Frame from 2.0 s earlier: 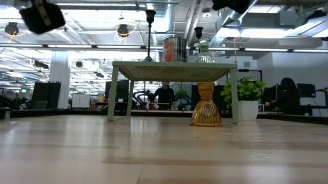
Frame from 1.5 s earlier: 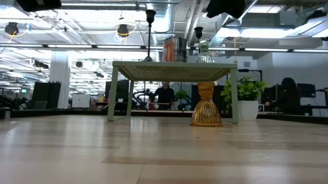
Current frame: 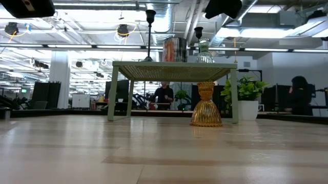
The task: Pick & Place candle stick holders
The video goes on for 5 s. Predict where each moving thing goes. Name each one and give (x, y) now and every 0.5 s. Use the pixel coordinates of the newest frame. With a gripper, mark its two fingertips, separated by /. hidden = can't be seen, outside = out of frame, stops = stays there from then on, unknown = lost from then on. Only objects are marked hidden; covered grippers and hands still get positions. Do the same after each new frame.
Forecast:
shiny silver metal cup: hidden hidden hidden hidden hidden hidden hidden hidden (18, 40) (56, 19) (104, 3)

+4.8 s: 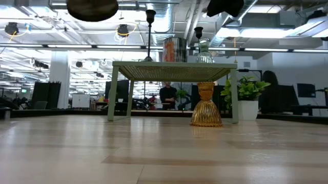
shiny silver metal cup: (92, 4) (121, 3) (131, 25) (133, 42) (137, 55) (137, 55) stops
left gripper: outside outside (124, 23)/(128, 22) (122, 32)/(126, 31) (129, 47)/(133, 46) (129, 48)/(133, 47) (128, 49)/(132, 48) (128, 50)/(132, 49) (128, 49)/(135, 48) (114, 21)/(120, 21) (107, 5)/(110, 4)
right gripper: (207, 15)/(210, 17) (206, 16)/(209, 18) (206, 17)/(209, 19) (207, 17)/(210, 19) (208, 18)/(211, 20) (208, 18)/(211, 20) (208, 18)/(211, 20) (208, 18)/(211, 20) (208, 18)/(211, 20) (208, 18)/(211, 20) (213, 18)/(216, 20)

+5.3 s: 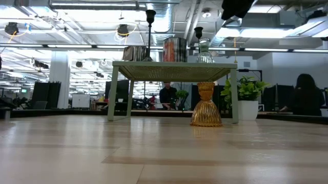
amber glass candlestick holder: (206, 105) (206, 105) (206, 105) (206, 105) (206, 105) (206, 105) (207, 105) (208, 105) (208, 105) (218, 101) (227, 83)
right gripper: (221, 18)/(225, 20) (227, 12)/(230, 14) (225, 27)/(228, 29) (223, 42)/(226, 45) (211, 60)/(216, 61) (203, 72)/(209, 73) (205, 77)/(210, 78) (207, 81)/(211, 84) (207, 84)/(211, 86) (214, 77)/(219, 79) (222, 56)/(226, 57)

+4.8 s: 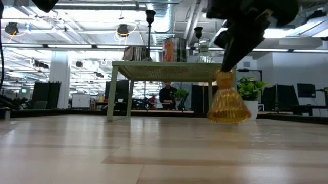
amber glass candlestick holder: (228, 98) (226, 59) (213, 19) (205, 23) (197, 26) (190, 31) (187, 41) (185, 46) (184, 48) (183, 51) (183, 51)
right gripper: (222, 71)/(227, 72) (221, 34)/(226, 35) outside outside outside (190, 11)/(194, 12) (186, 21)/(190, 22) (184, 27)/(188, 29) (182, 31)/(186, 33) (181, 35)/(184, 37) (180, 37)/(183, 38)

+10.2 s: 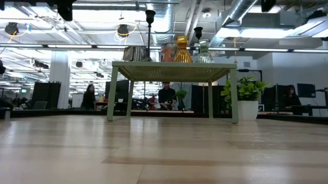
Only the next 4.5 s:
left gripper: outside (94, 17)/(94, 20) (92, 19)/(92, 22) (89, 22)/(89, 25) (92, 45)/(92, 49) (93, 52)/(93, 55) (93, 52)/(93, 55) (93, 52)/(93, 55) (92, 57)/(92, 60) (92, 62)/(91, 65)
right gripper: outside (263, 6)/(263, 9) (262, 14)/(262, 18) (260, 29)/(261, 32) (260, 39)/(260, 42) (259, 45)/(260, 48) (258, 51)/(258, 54) (259, 45)/(259, 49) (257, 47)/(257, 50) (254, 49)/(255, 53)

